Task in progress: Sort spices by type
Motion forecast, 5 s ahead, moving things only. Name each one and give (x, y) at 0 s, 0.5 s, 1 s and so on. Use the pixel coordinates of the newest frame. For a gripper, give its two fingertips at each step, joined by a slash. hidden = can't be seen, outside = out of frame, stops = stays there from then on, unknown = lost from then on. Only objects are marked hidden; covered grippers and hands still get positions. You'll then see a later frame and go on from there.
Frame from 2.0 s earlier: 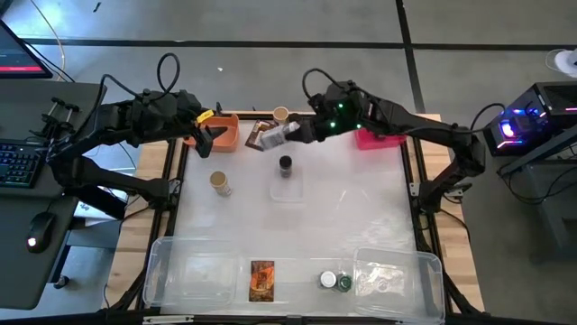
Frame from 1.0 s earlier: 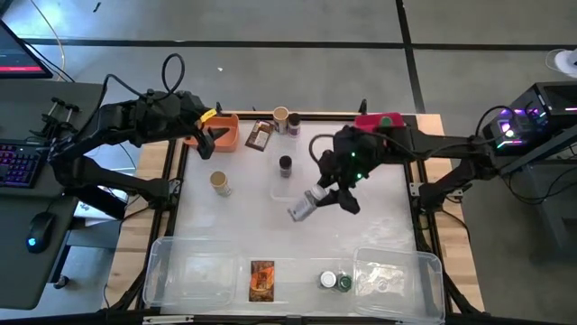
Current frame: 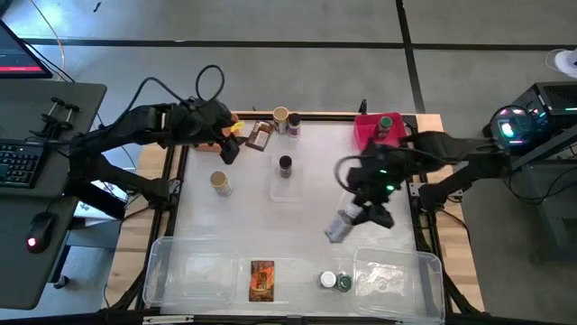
white-capped spice jar: (343, 223) hidden hidden hidden hidden hidden hidden (371, 281) hidden hidden hidden
robot's left gripper: (238, 124)/(248, 139) (258, 127)/(267, 143) (258, 123)/(266, 139) (257, 123)/(266, 139) (258, 124)/(267, 140) (258, 123)/(266, 140) (263, 146)/(266, 163) (252, 205)/(250, 225) (242, 212)/(238, 234) (244, 202)/(244, 223) (244, 201)/(244, 223)
robot's right gripper: (355, 226)/(352, 215) (402, 272)/(403, 260) (379, 280)/(384, 268) (375, 281)/(381, 269) (373, 290)/(380, 274) (383, 297)/(389, 278) (338, 257)/(342, 236) (325, 270)/(325, 249) (326, 293)/(328, 273) (326, 287)/(327, 268) (326, 287)/(327, 267)

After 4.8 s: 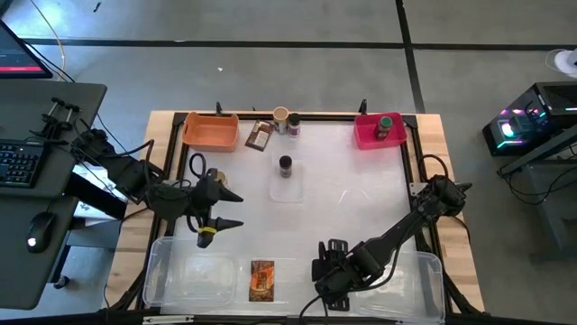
white-capped spice jar: hidden hidden hidden hidden (281, 226) (276, 170) (286, 130) (287, 177) (318, 219) (342, 245) hidden
robot's left gripper: (244, 201)/(244, 223) (244, 201)/(244, 223) (243, 201)/(243, 223) (243, 201)/(243, 223) (243, 201)/(243, 222) (243, 198)/(244, 219) (245, 193)/(246, 214) (235, 191)/(235, 213) (233, 171)/(239, 190) stops
robot's right gripper: (326, 288)/(327, 268) (328, 290)/(328, 270) (326, 287)/(327, 271) (306, 270)/(308, 256) (289, 233)/(288, 215) (282, 165)/(292, 156) (297, 108)/(306, 114) (305, 200)/(302, 185) (336, 239)/(324, 226) (346, 243)/(342, 229) (386, 275)/(387, 259)

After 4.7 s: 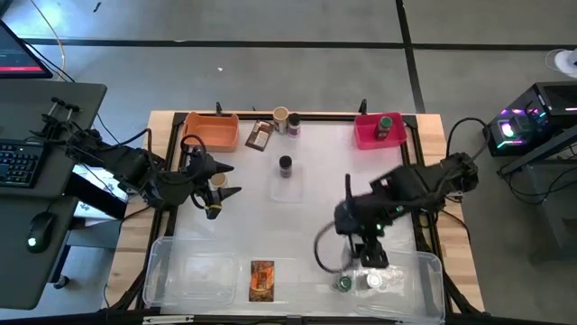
white-capped spice jar: (351, 252) hidden hidden hidden hidden hidden hidden hidden hidden (395, 285) (395, 285)
robot's left gripper: (235, 169)/(241, 188) (235, 169)/(242, 188) (235, 169)/(242, 188) (235, 169)/(242, 188) (235, 169)/(242, 188) (235, 169)/(242, 188) (235, 169)/(242, 188) (235, 169)/(242, 188) (243, 174)/(247, 194) (242, 198)/(242, 219) (243, 197)/(244, 217)
robot's right gripper: (356, 257)/(354, 242) (410, 271)/(415, 258) (400, 286)/(406, 274) (400, 286)/(405, 273) (392, 288)/(399, 277) (391, 285)/(399, 275) (388, 293)/(400, 277) (397, 286)/(409, 269) (350, 268)/(359, 248) (325, 264)/(328, 242) (311, 244)/(316, 224)

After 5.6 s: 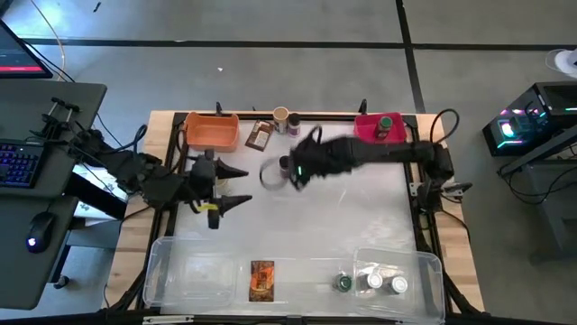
robot's left gripper: (250, 172)/(254, 193) (252, 120)/(263, 132) (257, 120)/(267, 133) (256, 124)/(266, 137) stops
robot's right gripper: (300, 170)/(315, 158) (281, 116)/(295, 109) (290, 112)/(301, 106) (287, 119)/(298, 114) (292, 122)/(302, 113) (293, 121)/(303, 114) (296, 120)/(307, 114) (297, 118)/(309, 112) (297, 119)/(309, 114) (300, 126)/(310, 121) (297, 124)/(306, 119)

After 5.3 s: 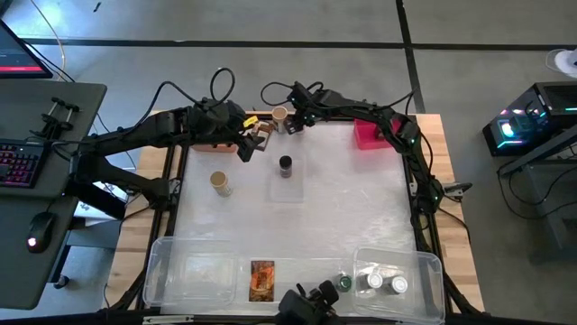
robot's right gripper: (296, 125)/(306, 121) (299, 133)/(308, 128) (299, 136)/(307, 131) (300, 123)/(308, 117) (293, 114)/(306, 104) (288, 111)/(304, 103) (288, 120)/(301, 108) (287, 124)/(300, 113) (289, 126)/(301, 116) (289, 126)/(300, 117) (294, 124)/(302, 118)

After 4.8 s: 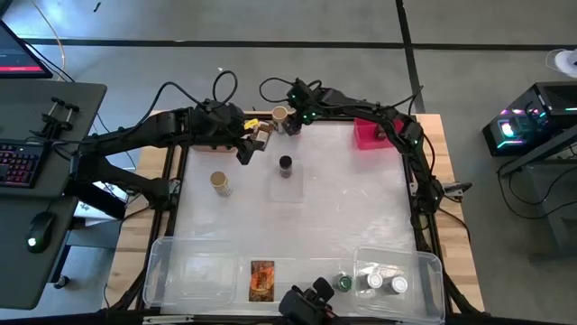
black-capped jar with purple label: (295, 125) (301, 113) (292, 145) (290, 190) (288, 234) (287, 270) (297, 284) (285, 192) hidden hidden hidden
robot's left gripper: (254, 131)/(263, 143) (249, 133)/(258, 147) (243, 136)/(247, 153) (248, 143)/(251, 160) (261, 162)/(261, 178) (264, 168)/(263, 185) (264, 168)/(263, 184) (251, 152)/(248, 170) (220, 133)/(219, 152) (218, 135)/(217, 154) (217, 130)/(219, 149)
robot's right gripper: (292, 124)/(301, 119) (301, 110)/(307, 103) (301, 143)/(305, 133) (302, 204)/(304, 189) (305, 243)/(297, 227) (311, 270)/(299, 254) (321, 284)/(308, 268) (284, 193)/(287, 175) (292, 166)/(300, 158) (286, 176)/(294, 168) (286, 177)/(294, 169)

